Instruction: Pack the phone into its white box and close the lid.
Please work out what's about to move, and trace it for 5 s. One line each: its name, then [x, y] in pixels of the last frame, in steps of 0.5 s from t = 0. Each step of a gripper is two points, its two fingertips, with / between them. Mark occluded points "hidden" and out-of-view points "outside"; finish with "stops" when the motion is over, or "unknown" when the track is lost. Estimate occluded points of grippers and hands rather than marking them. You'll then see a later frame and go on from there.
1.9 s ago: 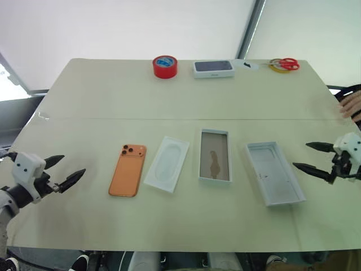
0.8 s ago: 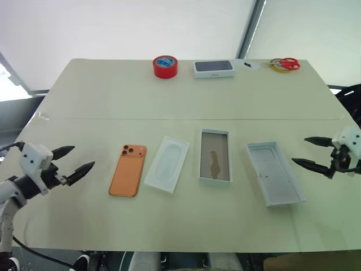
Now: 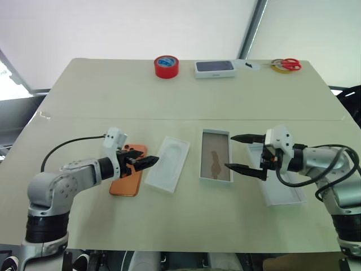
white insert tray: [167, 164] [168, 164] [170, 164] [173, 165] [170, 152] [173, 135] [183, 131] [194, 139] [196, 143] stops
white box base with brown interior: [215, 156] [217, 157] [219, 157] [219, 158] [219, 158] [207, 152] [198, 146] [197, 145] stops
left gripper: [144, 152]/[160, 158] [163, 159]/[172, 158] [166, 162]/[171, 159] [164, 162]/[166, 161] [159, 151]/[161, 150] [162, 136]/[163, 134] [171, 132]/[172, 131] [186, 137]/[188, 134] [188, 135]/[191, 130] [140, 141]/[143, 137] [98, 167]/[101, 163]
right gripper: [230, 138]/[224, 164] [229, 138]/[223, 164] [228, 138]/[221, 164] [220, 146]/[215, 174] [208, 168]/[208, 190] [199, 173]/[198, 180] [200, 155]/[199, 173] [225, 138]/[219, 158] [219, 125]/[213, 141] [188, 133]/[188, 134] [143, 160]/[143, 161]

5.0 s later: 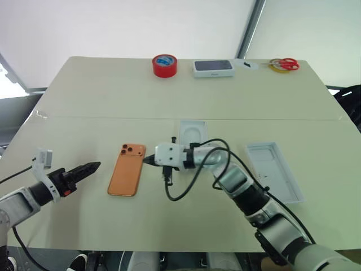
orange phone: [127, 170] [130, 170] [132, 168] [133, 168] [135, 165] [134, 162] [139, 158] [140, 158] [142, 156] [157, 133] [171, 140]
white insert tray: [194, 143] [195, 144] [195, 144] [193, 144] [193, 144] [193, 144] [190, 143] [192, 143] [190, 144] [180, 146] [181, 146]
white box base with brown interior: [194, 145] [195, 146] [195, 146] [193, 146] [193, 146] [193, 146] [190, 145] [192, 145] [190, 146] [180, 147] [181, 147]
left gripper: [98, 167]/[101, 163] [119, 167]/[124, 163] [134, 168]/[140, 165] [140, 169]/[146, 166] [138, 166]/[142, 164] [136, 162]/[139, 160] [142, 159]/[145, 156] [143, 159]/[146, 156] [146, 157]/[148, 155] [161, 135]/[164, 133] [173, 142]/[177, 139]
right gripper: [143, 160]/[143, 161] [146, 164]/[146, 166] [147, 165]/[147, 167] [147, 164]/[147, 167] [149, 161]/[149, 163] [150, 143]/[149, 147] [187, 158]/[188, 174] [188, 163]/[188, 169] [189, 166]/[189, 169] [176, 167]/[175, 172] [203, 138]/[200, 158]

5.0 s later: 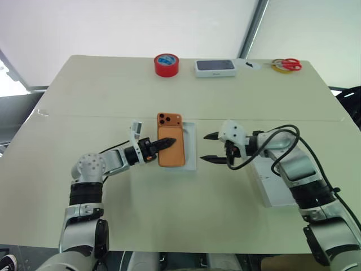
orange phone: [171, 140] [179, 142] [179, 145] [180, 146] [184, 147] [197, 150] [214, 157] [230, 163] [236, 165] stops
white insert tray: [181, 146] [181, 146] [180, 146] [180, 146] [184, 147] [197, 150] [214, 157] [231, 163] [237, 166] stops
white box base with brown interior: [181, 147] [181, 147] [180, 148] [180, 148] [184, 148] [197, 152] [214, 158] [231, 165] [237, 167] stops
white box lid with orange phone picture: [276, 174] [276, 174] [274, 173] [274, 173] [277, 174] [281, 176] [287, 177] [294, 178] [301, 180] stops
left gripper: [173, 142]/[177, 139] [186, 137]/[190, 133] [182, 142]/[187, 140] [171, 142]/[176, 140] [157, 144]/[159, 142] [180, 149]/[182, 148] [193, 154]/[194, 152] [205, 158]/[207, 156] [189, 152]/[192, 156] [158, 145]/[164, 164] [158, 150]/[163, 174]
right gripper: [203, 138]/[200, 158] [208, 139]/[204, 158] [206, 139]/[203, 158] [206, 140]/[203, 156] [207, 144]/[206, 147] [213, 149]/[213, 150] [232, 155]/[232, 157] [251, 162]/[252, 164] [264, 166]/[264, 167] [262, 169]/[260, 168] [263, 175]/[260, 173]

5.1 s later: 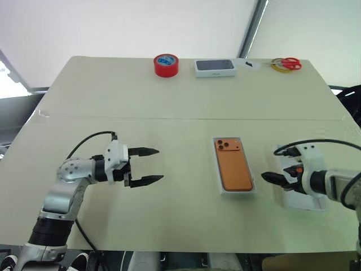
white box lid with orange phone picture: [300, 178] [300, 178] [297, 176] [257, 114] [199, 120] [195, 160] [213, 160] [222, 164] [230, 165] [240, 164] [239, 165]
left gripper: [160, 151]/[164, 176] [162, 155]/[164, 182] [164, 156]/[167, 184] [162, 147]/[168, 171] [163, 138]/[174, 158] [187, 147]/[188, 149] [204, 152]/[205, 154] [193, 171]/[195, 172] [210, 167]/[212, 169] [219, 163]/[221, 164] [220, 155]/[224, 161]
right gripper: [263, 177]/[261, 174] [266, 181]/[262, 179] [275, 177]/[274, 176] [243, 120]/[241, 117] [196, 123]/[194, 121] [188, 155]/[186, 154] [217, 147]/[215, 145] [245, 154]/[243, 152] [244, 153]/[242, 151] [257, 160]/[255, 158] [249, 159]/[247, 160]

